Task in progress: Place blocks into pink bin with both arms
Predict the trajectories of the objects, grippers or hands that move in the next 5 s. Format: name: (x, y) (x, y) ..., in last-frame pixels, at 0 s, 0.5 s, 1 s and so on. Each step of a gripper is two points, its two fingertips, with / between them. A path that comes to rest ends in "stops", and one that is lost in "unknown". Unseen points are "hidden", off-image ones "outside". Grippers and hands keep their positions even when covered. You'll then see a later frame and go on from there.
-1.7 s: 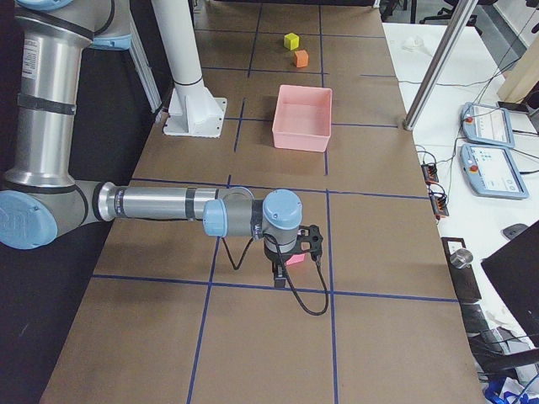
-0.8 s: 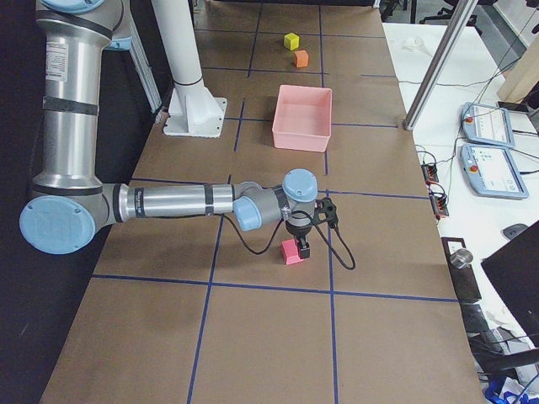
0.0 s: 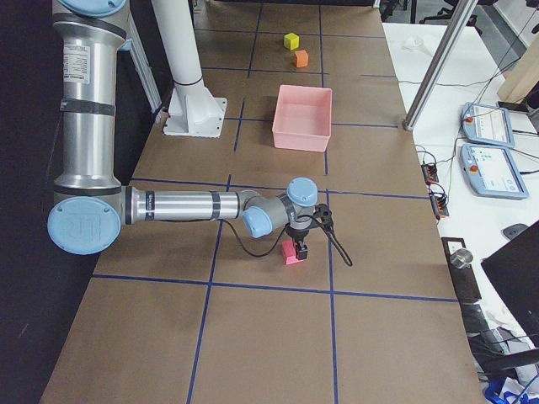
red block: (292, 252) (292, 252) (296, 239) (307, 202) (318, 165) (311, 126) (309, 116) (311, 120) stops
robot's left gripper: outside/(288, 1) outside/(288, 1) outside/(288, 1) outside/(288, 1) outside/(288, 1) outside/(289, 0) outside/(292, 0) outside (313, 12)/(307, 19) (305, 27)/(306, 33) (299, 41)/(302, 48)
robot's right gripper: (291, 233)/(298, 256) (286, 242)/(293, 263) (292, 241)/(297, 255) (303, 209)/(306, 224) (318, 160)/(317, 174) (314, 121)/(311, 132) (309, 103)/(303, 116) (315, 104)/(311, 119) (327, 129)/(328, 147) (333, 174)/(341, 195) (324, 206)/(336, 230)

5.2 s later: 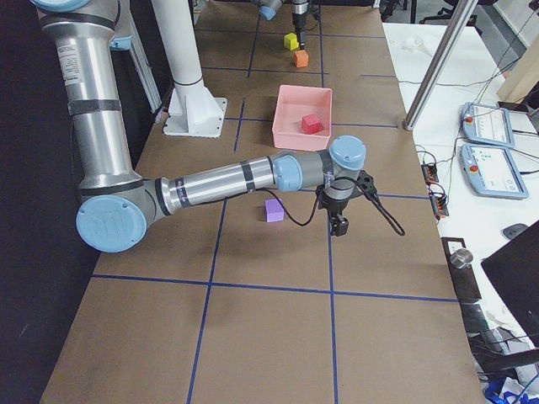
orange block: (301, 59) (301, 59) (301, 59) (301, 58) (301, 58) (305, 63) (307, 74) (299, 95) (295, 104) stops
robot's left gripper: (298, 42)/(301, 49) (296, 48)/(299, 55) (298, 52)/(301, 60) (297, 56)/(300, 63) (299, 57)/(300, 62) (310, 58)/(312, 62) (308, 72)/(309, 77) (302, 78)/(304, 87) stops
robot's right gripper: (322, 209)/(334, 233) (318, 212)/(330, 236) (315, 214)/(326, 238) (314, 214)/(325, 238) (312, 216)/(323, 240) (307, 220)/(318, 244) (307, 218)/(317, 242) (304, 208)/(313, 231) (291, 198)/(296, 220) (284, 193)/(287, 213) (275, 199)/(279, 219)

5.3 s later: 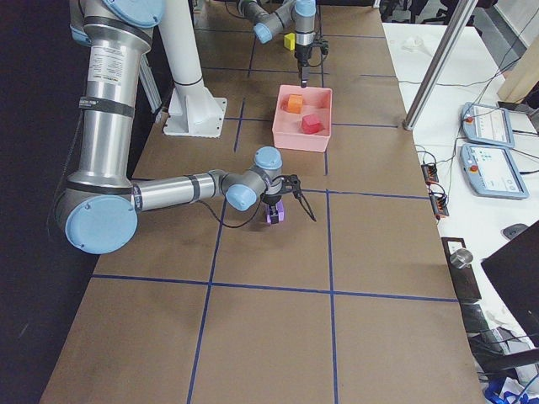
purple block: (275, 211) (281, 188) (288, 164) (297, 124) (294, 119) (285, 132) stops
robot's left gripper: (301, 79)/(304, 88) (302, 79)/(304, 88) (307, 66)/(304, 75) (314, 41)/(309, 49) (313, 25)/(306, 33) (305, 23)/(297, 30) (301, 26)/(293, 33) (298, 30)/(290, 36) (295, 35)/(286, 41) (292, 39)/(283, 45) (291, 44)/(285, 48)
robot's right gripper: (271, 205)/(274, 222) (271, 200)/(274, 213) (284, 160)/(285, 172) (295, 116)/(293, 127) (299, 102)/(295, 113) (298, 102)/(294, 116) (296, 110)/(295, 125) (295, 114)/(294, 129) (294, 116)/(293, 132) (294, 119)/(293, 134) (296, 120)/(296, 136)

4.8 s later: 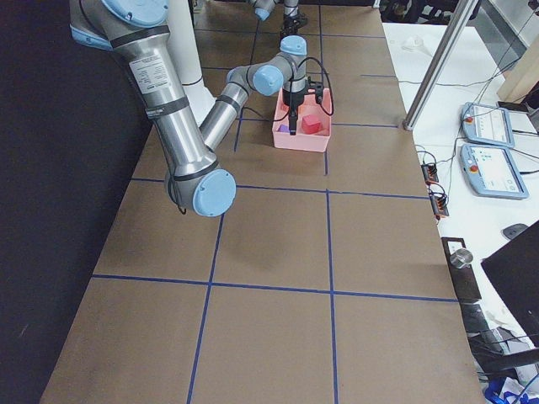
yellow block: hidden hidden (319, 42) (311, 65) (299, 100) (294, 115) (294, 121) stops
robot's left gripper: (291, 43)/(285, 47) (297, 45)/(292, 49) (316, 42)/(311, 46) (310, 58)/(308, 64) (296, 82)/(296, 90) (301, 69)/(298, 80) (321, 36)/(314, 45) outside/(315, 7) outside outside outside
robot's right gripper: (294, 119)/(293, 135) (302, 132)/(306, 149) (303, 169)/(311, 189) (282, 209)/(293, 233) (270, 223)/(280, 248) (260, 233)/(270, 259) (254, 243)/(261, 270) (257, 245)/(262, 273) stops

